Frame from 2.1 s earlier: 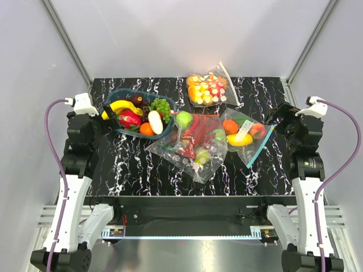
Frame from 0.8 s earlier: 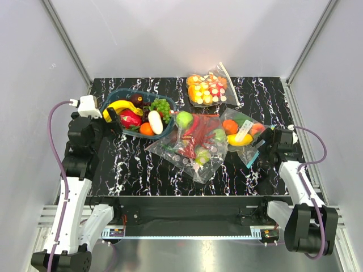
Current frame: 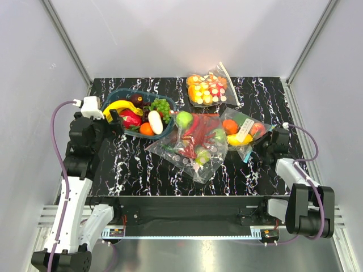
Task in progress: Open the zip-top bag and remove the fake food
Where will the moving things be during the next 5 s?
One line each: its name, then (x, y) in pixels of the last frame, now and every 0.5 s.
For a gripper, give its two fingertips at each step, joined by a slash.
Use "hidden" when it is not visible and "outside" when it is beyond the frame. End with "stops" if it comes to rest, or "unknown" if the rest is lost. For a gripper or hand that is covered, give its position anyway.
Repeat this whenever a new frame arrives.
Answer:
clear bag with blue zipper: (244, 133) (261, 121) (254, 125) (226, 142) (193, 151) (184, 163) (186, 162) (187, 163) (188, 166) (189, 169) (189, 172)
fake peach: (258, 130) hidden hidden (222, 122) (186, 134) (174, 150) (178, 150) (178, 152) (181, 153) (184, 157) (183, 160)
yellow fake mango: (239, 139) (259, 131) (258, 135) (233, 150) (200, 156) (192, 167) (194, 168) (194, 170) (196, 172) (197, 177) (196, 180)
robot's left gripper: (100, 119)/(122, 117) (107, 118)/(128, 119) (112, 116)/(133, 119) (120, 115)/(139, 120) (124, 115)/(143, 122) (148, 122)/(163, 132) (152, 135)/(167, 139) (165, 133)/(178, 137) (179, 141)/(182, 142) (183, 144)/(183, 144) (182, 149)/(182, 149)
robot's right gripper: (250, 142)/(251, 143) (266, 112)/(266, 112) (248, 108)/(248, 108) (218, 125)/(218, 125) (184, 148)/(184, 148) (188, 153)/(188, 153) (196, 152)/(196, 152) (196, 155)/(196, 155) (197, 157)/(197, 157) (195, 150)/(205, 141) (186, 138)/(193, 132)

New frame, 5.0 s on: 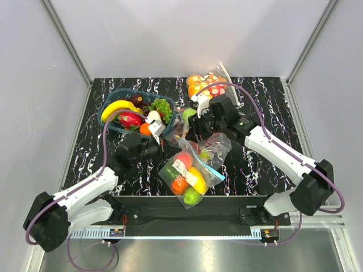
clear bag with blue zipper: (189, 172) (189, 173) (190, 175) (191, 175) (191, 176) stops
robot's left gripper: (182, 149)/(182, 149) (182, 150)/(182, 150) (184, 152)/(184, 152) (185, 153)/(185, 153) (185, 153)/(185, 153) (176, 151)/(183, 158) (172, 146)/(182, 154) (179, 145)/(184, 150) (183, 149)/(183, 149) stops
robot's right gripper: (186, 138)/(192, 133) (182, 136)/(188, 132) (179, 139)/(186, 134) (177, 142)/(184, 136) (179, 143)/(183, 140) (182, 142)/(182, 142) (181, 142)/(181, 142) (180, 145)/(180, 145) (179, 147)/(182, 142) (177, 146)/(181, 141) (178, 143)/(179, 143)

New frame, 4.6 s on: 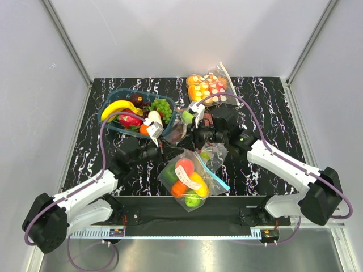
clear bag with blue zipper: (192, 178) (191, 178) (191, 178) (183, 171) (168, 160) (162, 157) (165, 159) (167, 161) stops
fake peach: (184, 167) (184, 167) (183, 167) (175, 162) (160, 153) (154, 150) (156, 151) (159, 152) stops
yellow fake mango: (199, 185) (198, 184) (198, 184) (189, 179) (175, 169) (170, 165) (171, 167) (173, 169) stops
robot's left gripper: (184, 150)/(184, 150) (183, 149)/(183, 149) (181, 146)/(181, 146) (169, 138)/(169, 138) (151, 128)/(151, 128) (145, 127)/(145, 127) (149, 127)/(149, 127) (153, 130)/(153, 130) stops
robot's right gripper: (177, 145)/(180, 141) (178, 143)/(179, 142) (182, 145)/(183, 144) (185, 148)/(186, 147) (187, 150)/(188, 150) (192, 155)/(192, 154) (189, 151)/(196, 143) (177, 144)/(183, 137) (175, 144)/(180, 136) (174, 145)/(179, 138) (174, 146)/(179, 140)

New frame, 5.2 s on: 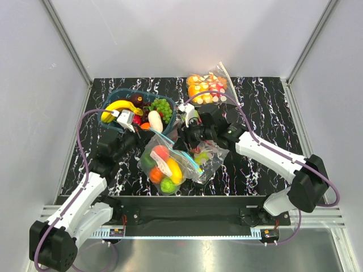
clear bag with blue zipper: (168, 162) (168, 162) (168, 162) (167, 163) (166, 162) (167, 159) (171, 153) (170, 156) stops
yellow fake mango: (174, 171) (175, 171) (173, 170) (173, 170) (173, 170) (174, 169) (180, 164) (180, 165) stops
robot's left gripper: (155, 132)/(155, 132) (148, 133)/(157, 135) (149, 138)/(157, 137) (155, 144)/(160, 143) (161, 142)/(164, 141) (168, 136)/(168, 136) (160, 136)/(160, 136) (150, 146)/(150, 146) (151, 149)/(151, 149) (152, 147)/(152, 147) (146, 147)/(149, 147)
robot's right gripper: (173, 148)/(177, 143) (174, 146)/(174, 146) (169, 147)/(169, 147) (166, 149)/(166, 149) (167, 148)/(167, 148) (177, 140)/(177, 140) (184, 129)/(184, 129) (186, 132)/(186, 132) (177, 135)/(187, 129) (166, 141)/(177, 132) (174, 144)/(174, 144)

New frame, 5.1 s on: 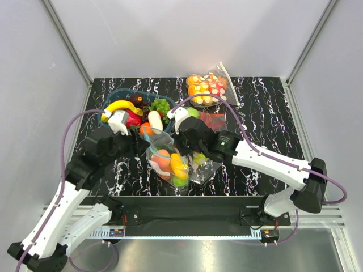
fake peach: (161, 159) (162, 159) (162, 159) (162, 161) hidden (159, 142) (143, 112) (137, 94) (144, 98) (142, 101) (142, 101)
robot's left gripper: (141, 141)/(150, 143) (159, 135)/(170, 140) (158, 147)/(169, 152) (155, 155)/(171, 161) (155, 159)/(167, 163) (154, 139)/(167, 144) (125, 101)/(141, 101) (134, 95)/(146, 94) (137, 95)/(150, 95) (135, 97)/(152, 96) (135, 89)/(155, 92)
robot's right gripper: (174, 144)/(174, 144) (175, 145)/(175, 145) (177, 145)/(177, 145) (178, 147)/(178, 147) (178, 147)/(178, 147) (178, 147)/(178, 147) (179, 148)/(179, 148) stops

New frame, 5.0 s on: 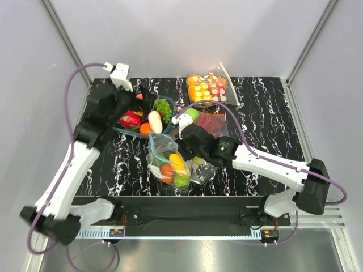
clear bag with blue zipper: (168, 160) (169, 160) (170, 162) (172, 163) (173, 163) (175, 162) (178, 161) (178, 160) (175, 160) stops
yellow fake mango: (179, 165) (180, 165) (181, 163) (181, 162) (182, 160) (182, 158) (184, 154) (183, 152) (181, 152) stops
robot's left gripper: (137, 90)/(156, 94) (165, 139)/(179, 148) (172, 152)/(186, 160) (168, 161)/(184, 166) (171, 163)/(188, 166) (173, 160)/(190, 161) (181, 158)/(188, 158) (179, 154)/(184, 154) (172, 156)/(189, 155) (177, 154)/(189, 153) (174, 152)/(186, 152)
robot's right gripper: (179, 150)/(179, 150) (182, 147)/(182, 147) (183, 146)/(183, 146) (185, 148)/(185, 148) (185, 149)/(185, 149) (186, 149)/(186, 149) (186, 152)/(186, 152) (187, 151)/(187, 151) (186, 151)/(186, 151) (186, 156)/(186, 156) (188, 153)/(188, 153)

